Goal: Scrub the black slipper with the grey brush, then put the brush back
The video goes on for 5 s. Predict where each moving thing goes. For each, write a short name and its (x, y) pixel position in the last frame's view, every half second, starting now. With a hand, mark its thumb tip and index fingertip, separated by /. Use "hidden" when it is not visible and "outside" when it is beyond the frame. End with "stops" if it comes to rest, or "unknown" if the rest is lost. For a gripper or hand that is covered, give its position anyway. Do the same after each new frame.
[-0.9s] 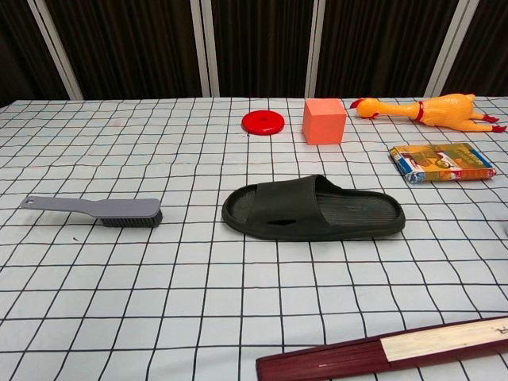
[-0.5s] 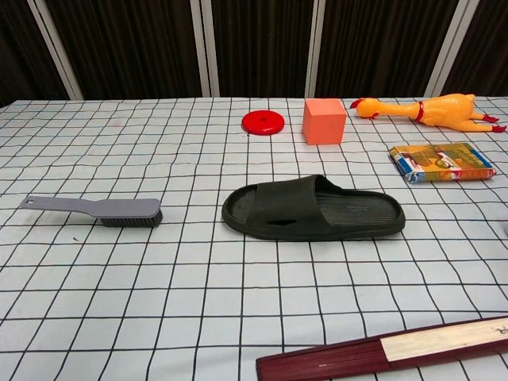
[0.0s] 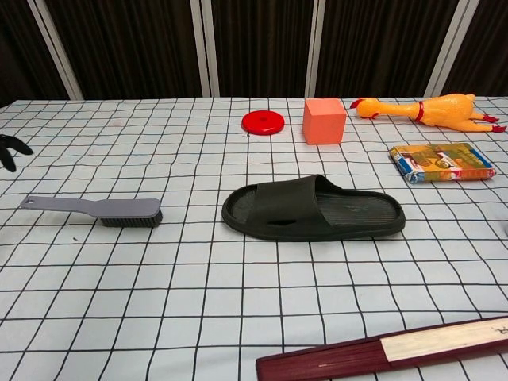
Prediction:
grey brush: (98, 210) (98, 210) (98, 210) (98, 210) (98, 210) (100, 213) (97, 202) (107, 185) (158, 152) (198, 158) (230, 166)
left robot hand: (0, 208)/(33, 153) (67, 216)/(102, 165) (91, 219)/(122, 176) (105, 221)/(135, 183) (111, 224)/(139, 189) (114, 223)/(136, 197) (113, 212)/(131, 187) (124, 194)/(141, 169) (171, 159)/(187, 133) (213, 165)/(227, 142) (245, 172)/(259, 150)
right robot hand: outside outside outside outside outside outside outside outside (454, 229)/(387, 175) (337, 247)/(276, 216) (315, 248)/(271, 221)

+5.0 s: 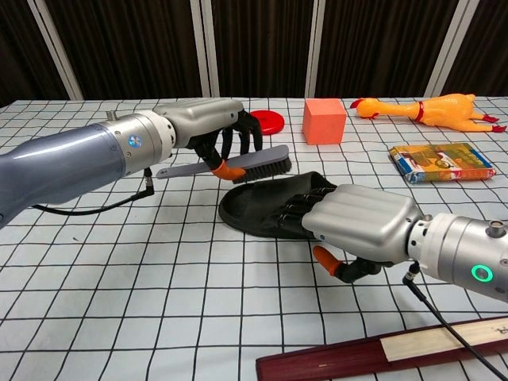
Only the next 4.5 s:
grey brush: (230, 166) (260, 173) (243, 179) (225, 183) (242, 181) (232, 180) (202, 173) (153, 187) (67, 221) (47, 237)
left robot hand: (245, 172)/(259, 150) (275, 181)/(289, 160) (258, 185)/(273, 164) (240, 189)/(256, 170) (257, 187)/(272, 168) (248, 187)/(264, 168) (217, 181)/(235, 161) (166, 195)/(189, 172) (80, 228)/(106, 204) (59, 254)/(108, 200)
right robot hand: (315, 248)/(271, 221) (317, 252)/(273, 223) (316, 251)/(272, 222) (315, 252)/(270, 222) (320, 251)/(274, 221) (321, 251)/(273, 222) (336, 228)/(284, 197) (445, 152)/(394, 104) outside outside

